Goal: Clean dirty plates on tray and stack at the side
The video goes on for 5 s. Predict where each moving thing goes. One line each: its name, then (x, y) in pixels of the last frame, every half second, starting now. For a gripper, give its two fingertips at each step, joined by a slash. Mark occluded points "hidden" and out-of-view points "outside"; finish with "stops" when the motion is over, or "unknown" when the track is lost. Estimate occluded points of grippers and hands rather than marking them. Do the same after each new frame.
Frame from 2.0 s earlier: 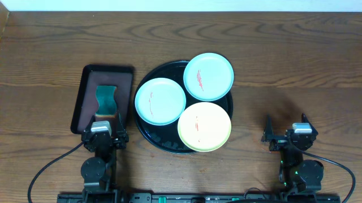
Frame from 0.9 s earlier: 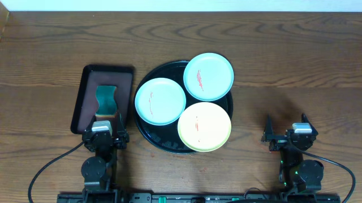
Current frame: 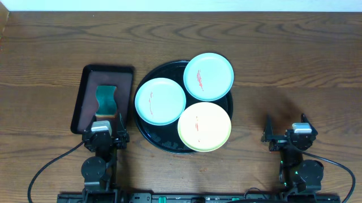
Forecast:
robot's left gripper: (94, 119)/(117, 116) (92, 117)/(116, 114) (82, 96)/(108, 94) (81, 75)/(108, 73) (88, 81)/(114, 79) (90, 83)/(116, 82) (76, 74)/(110, 72) (63, 90)/(94, 81) (67, 92)/(97, 83) stops
robot's right gripper: (268, 115)/(300, 114) (267, 114)/(299, 112) (271, 110)/(305, 107) (277, 94)/(314, 91) (264, 75)/(297, 71) (252, 69)/(280, 65) (223, 71)/(243, 69) (194, 58)/(206, 57) (177, 88)/(184, 88) (183, 90)/(190, 90) (180, 94)/(187, 94)

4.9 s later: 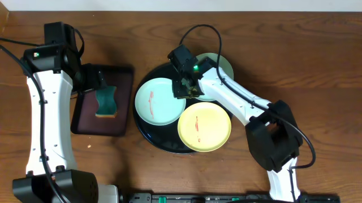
green and yellow sponge: (106, 101) (106, 101) (106, 101) (106, 101) (106, 101) (105, 102) (105, 103) (99, 94) (95, 91) (95, 91) (107, 89)
robot's left gripper: (66, 91)/(96, 82) (66, 90)/(96, 81) (67, 90)/(97, 82) (79, 97)/(103, 91) (94, 105)/(114, 100) (95, 107)/(111, 103) (102, 104)/(104, 104) (95, 94)/(96, 93) (90, 88)/(92, 88) (90, 88)/(92, 88) (94, 87)/(96, 87)
robot's right gripper: (180, 93)/(187, 92) (180, 97)/(187, 97) (184, 99)/(184, 99) stops

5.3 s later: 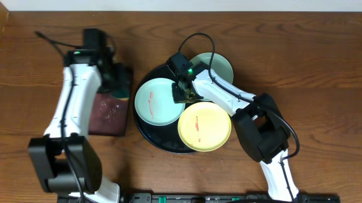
green and yellow sponge: (120, 87) (149, 101) (153, 107) (154, 108) (154, 105) (154, 103) (154, 102) (155, 107) (151, 102) stops
robot's left gripper: (121, 83)/(123, 82) (148, 101)/(150, 100) (153, 109)/(154, 109) (150, 93)/(152, 93) (146, 102)/(148, 102) (153, 101)/(154, 101) (154, 101)/(156, 100) (154, 108)/(155, 108) (157, 95)/(159, 95) (147, 104)/(148, 104) (165, 102)/(167, 102)

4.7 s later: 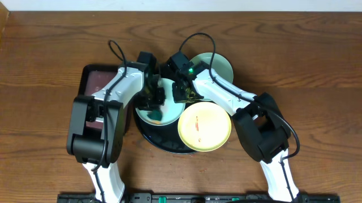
green and yellow sponge: (155, 110) (151, 99) (151, 108) (156, 101) (141, 95) (112, 85) (100, 84) (99, 84) (99, 84) (99, 84) (108, 83)
light blue plate: (160, 101) (160, 101) (160, 101) (160, 101) (160, 102) (159, 103) (165, 94) (167, 85) (168, 82) (166, 84) (195, 65)
robot's left gripper: (159, 109)/(160, 109) (153, 96)/(154, 96) (149, 111)/(151, 111) (162, 97)/(163, 97) (136, 98)/(137, 98) (105, 79)/(107, 78) (93, 81)/(95, 80) (93, 81)/(95, 80) (93, 81)/(95, 80) (93, 81)/(95, 80) (101, 80)/(103, 79)
robot's right gripper: (184, 98)/(184, 98) (184, 98)/(184, 98) (184, 98)/(184, 98) (184, 98)/(184, 98) (184, 98)/(184, 98) (182, 98)/(182, 98) (187, 83)/(187, 83) (186, 81)/(186, 81) (182, 78)/(182, 78) (181, 83)/(181, 83) (217, 61)/(217, 61)

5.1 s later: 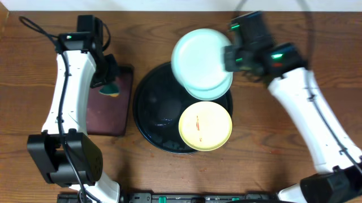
green and yellow sponge: (110, 83) (130, 80) (130, 80) (130, 80) (130, 80) (130, 80) (130, 80) (130, 80) (130, 80) (130, 82) (132, 84)
light blue plate: (202, 60) (270, 65) (268, 93) (264, 100) stops
yellow plate: (205, 126) (205, 126) (205, 126) (205, 126) (205, 126) (205, 126) (205, 126) (201, 126) (185, 112) (177, 121) (176, 121)
robot's left gripper: (106, 79)/(107, 79) (126, 74)/(128, 73) (126, 74)/(128, 73) (126, 73)/(128, 73) (126, 73)/(128, 73) (126, 73)/(128, 73) (126, 73)/(128, 73) (126, 73)/(128, 73) (126, 73)/(128, 73) (127, 76)/(129, 76) (129, 76)/(131, 75)
robot's right gripper: (235, 56)/(235, 56) (299, 74)/(299, 74) (293, 103)/(293, 103) (286, 108)/(291, 110) (245, 103)/(252, 105) (228, 116)/(238, 116) (230, 124)/(236, 124) (225, 124)/(225, 124) (210, 112)/(210, 112) (201, 121)/(204, 121) (197, 116)/(203, 117)

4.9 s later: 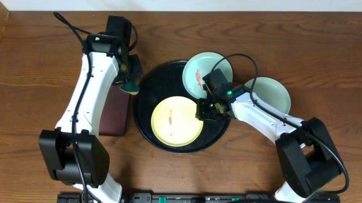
green and yellow sponge: (130, 82) (141, 91) (158, 111) (164, 120) (167, 122) (169, 115) (163, 112) (166, 122) (169, 114) (163, 115) (168, 124)
robot's left gripper: (128, 76)/(129, 75) (139, 86)/(141, 85) (160, 109)/(161, 109) (164, 121)/(165, 120) (172, 124)/(173, 124) (170, 113)/(171, 113) (162, 107)/(163, 107) (171, 125)/(173, 125) (171, 112)/(172, 112) (162, 110)/(164, 111) (173, 125)/(175, 126)

